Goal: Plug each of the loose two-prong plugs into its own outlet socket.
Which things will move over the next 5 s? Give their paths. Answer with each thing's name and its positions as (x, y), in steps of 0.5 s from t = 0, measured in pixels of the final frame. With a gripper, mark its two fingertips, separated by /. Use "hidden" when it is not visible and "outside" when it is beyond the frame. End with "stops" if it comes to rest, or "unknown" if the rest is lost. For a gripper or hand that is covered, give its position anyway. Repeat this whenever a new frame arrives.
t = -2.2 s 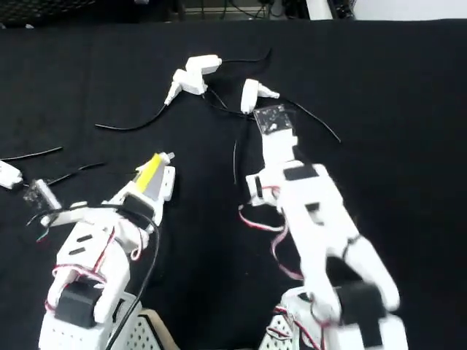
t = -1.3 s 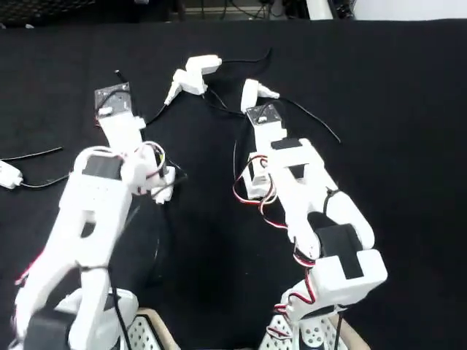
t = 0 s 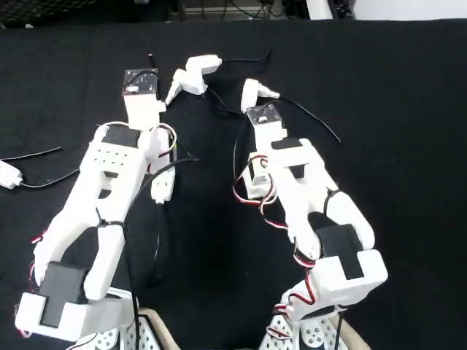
white outlet socket with black cord: (163, 184) (163, 184) (163, 184) (163, 184) (160, 187) (160, 188) (160, 188) (160, 189) (160, 192) (160, 184) (160, 137)
left gripper: (155, 161)/(171, 162) (155, 164)/(172, 165) (155, 168)/(172, 169) (154, 175)/(172, 176) (152, 179)/(169, 182) (154, 176)/(171, 180) (154, 176)/(171, 181) (154, 179)/(172, 183) (154, 183)/(173, 187) (154, 177)/(174, 181) (154, 131)/(174, 133)

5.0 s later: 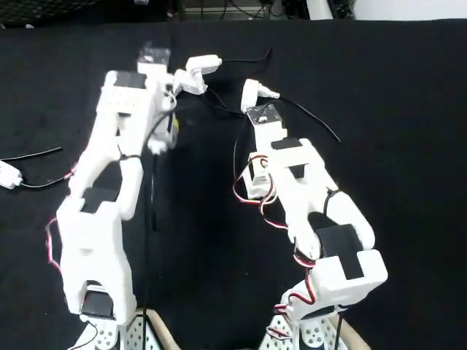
white outlet socket with black cord: (160, 137) (156, 109) (151, 108) stops
white outlet socket with black cord: (5, 174) (5, 174) (5, 174) (5, 174) hidden hidden (7, 183) (30, 188) (46, 189) (52, 184) (58, 179)
left gripper: (154, 131)/(174, 133) (149, 103)/(168, 106) (142, 104)/(164, 108) (108, 95)/(133, 91) (30, 107)/(47, 94) outside outside outside (20, 201)/(43, 179) (31, 194)/(55, 170) (42, 187)/(67, 161)

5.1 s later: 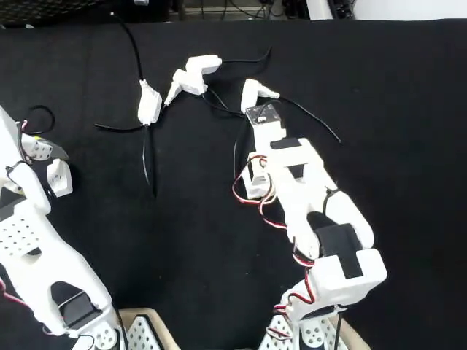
white outlet socket with black cord: (59, 178) (66, 166) (74, 154) (81, 142) (127, 171) (172, 200) (218, 228) stops
left gripper: (44, 186)/(69, 160) (53, 173)/(78, 153) (61, 159)/(86, 146) (70, 146)/(95, 139) (117, 172)/(141, 171) (163, 197)/(187, 203) (209, 223)/(233, 235) (209, 223)/(260, 247) (96, 152)/(147, 117) (76, 223)/(118, 179) (60, 281)/(94, 228)
right gripper: (259, 182)/(271, 179) (259, 182)/(271, 179) (259, 182)/(271, 179) (259, 182)/(271, 179) (284, 185)/(296, 184) (309, 188)/(322, 188) (334, 191)/(347, 192) (334, 192)/(347, 194) (328, 187)/(343, 187) (276, 206)/(283, 193) (233, 224)/(231, 201)

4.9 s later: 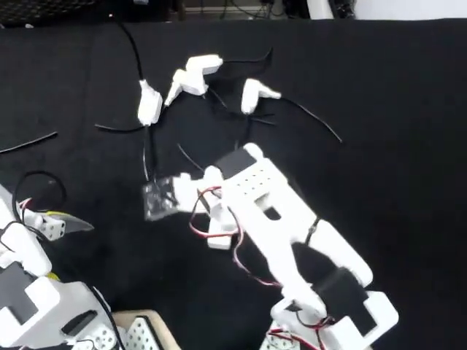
white outlet socket with black cord: (220, 229) (220, 229) (216, 234) (228, 226) (230, 225) (230, 226) (231, 227) (232, 229) (232, 229) (226, 230) hidden
left gripper: (60, 281)/(94, 228) (60, 281)/(94, 227) (60, 281)/(93, 227) (60, 281)/(93, 227) (60, 281)/(93, 227) (60, 281)/(93, 227) (60, 281)/(93, 227) (60, 281)/(93, 227) (60, 281)/(94, 228) (58, 276)/(92, 223) (59, 239)/(97, 193)
right gripper: (235, 221)/(235, 198) (225, 236)/(215, 212) (223, 241)/(212, 219) (229, 237)/(224, 215) (227, 235)/(230, 215) (223, 234)/(235, 217) (221, 234)/(237, 218) (222, 234)/(239, 218) (223, 236)/(238, 218) (219, 225)/(230, 204) (212, 159)/(227, 142)

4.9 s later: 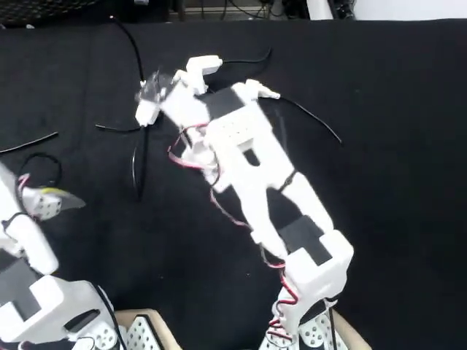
white outlet socket with black cord: hidden hidden hidden hidden hidden hidden hidden (205, 177) (205, 193) stops
left gripper: (50, 255)/(85, 204) (98, 175)/(146, 150) (162, 168)/(222, 176) (170, 165)/(228, 181) (157, 161)/(216, 173) (144, 157)/(203, 166) (78, 159)/(137, 147) (44, 175)/(99, 149) (31, 184)/(85, 153) (15, 194)/(69, 157) outside
right gripper: (211, 164)/(225, 147) (216, 139)/(231, 123) (223, 113)/(239, 98) (209, 131)/(224, 115) (216, 147)/(231, 130) (224, 163)/(239, 144) (223, 166)/(237, 147) (210, 189)/(218, 168) (232, 195)/(242, 179) (254, 186)/(269, 178) (255, 190)/(269, 185)

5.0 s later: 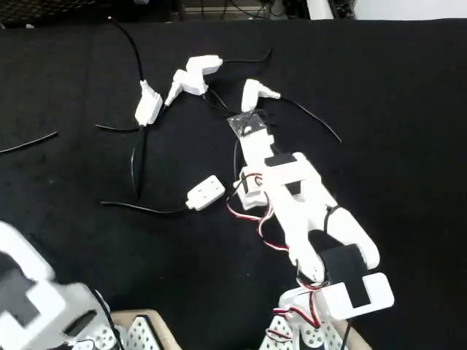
white outlet socket with black cord: (206, 193) (206, 193) (206, 193) (206, 193) (206, 193) (206, 193) (206, 193) (206, 193) (207, 193) (218, 192) (228, 190)
left gripper: outside outside outside outside outside outside (20, 157)/(32, 153) (63, 157)/(75, 155) (85, 200)/(98, 197) (104, 220)/(117, 222) (120, 212)/(133, 219)

